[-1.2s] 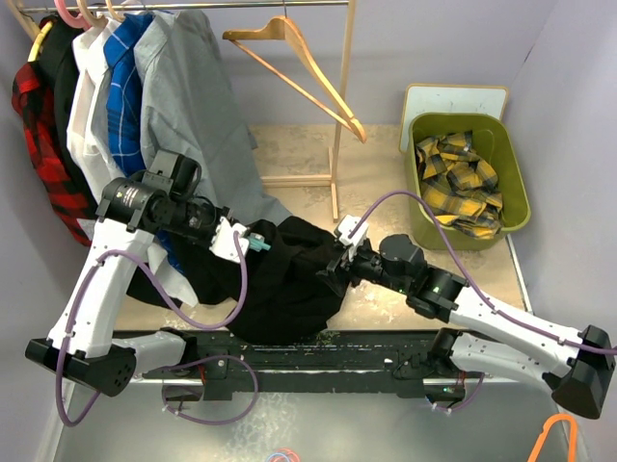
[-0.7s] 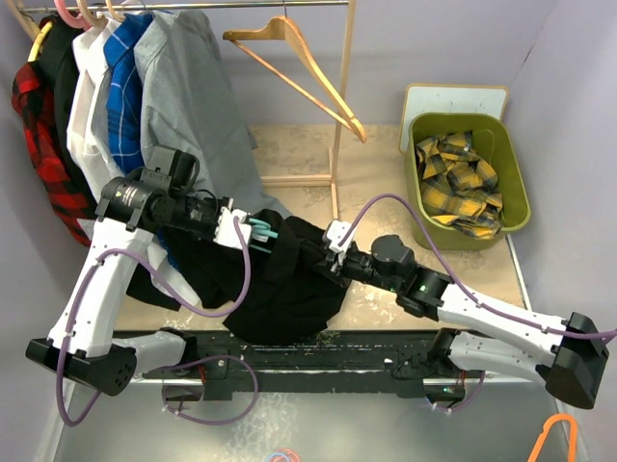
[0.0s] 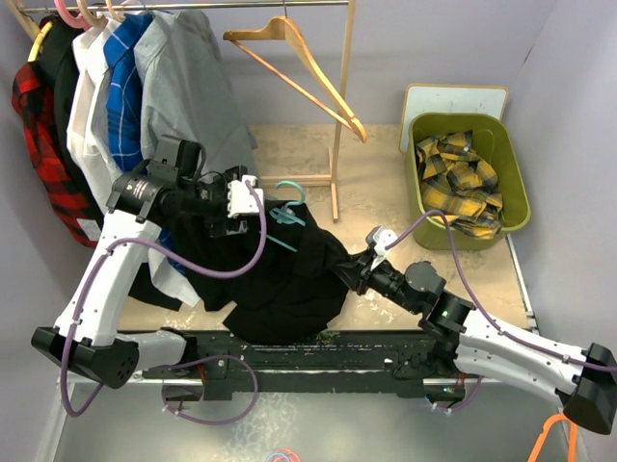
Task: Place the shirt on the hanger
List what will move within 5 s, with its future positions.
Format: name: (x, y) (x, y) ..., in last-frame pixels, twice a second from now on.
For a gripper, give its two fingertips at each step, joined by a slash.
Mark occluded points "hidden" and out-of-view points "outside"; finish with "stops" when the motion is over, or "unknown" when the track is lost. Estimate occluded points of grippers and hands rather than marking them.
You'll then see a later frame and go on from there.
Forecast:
black shirt: (266, 269) (271, 258) (285, 238) (306, 218) (288, 186) (278, 170) (274, 162) (271, 163) (268, 165) (267, 168) (268, 175)
teal plastic hanger: (281, 222) (282, 206) (301, 180) (328, 148) (278, 79) (253, 46) (239, 29) (229, 35) (222, 40) stops
robot's left gripper: (249, 193)/(248, 227) (235, 156)/(245, 203) (129, 87)/(183, 103) (113, 111)/(164, 117) (82, 119)/(137, 119) (67, 121)/(123, 118) (67, 125)/(123, 122) (72, 125)/(127, 124) (79, 127)/(134, 127) (85, 133)/(138, 135) (75, 109)/(138, 125)
robot's right gripper: (330, 262)/(333, 259) (328, 251)/(330, 249) (348, 234)/(351, 232) (379, 211)/(383, 209) (320, 141)/(324, 139) (302, 103)/(306, 101) (285, 91)/(289, 89) (273, 97)/(278, 95) (264, 102)/(268, 100) (253, 108)/(257, 106) (227, 162)/(250, 132)

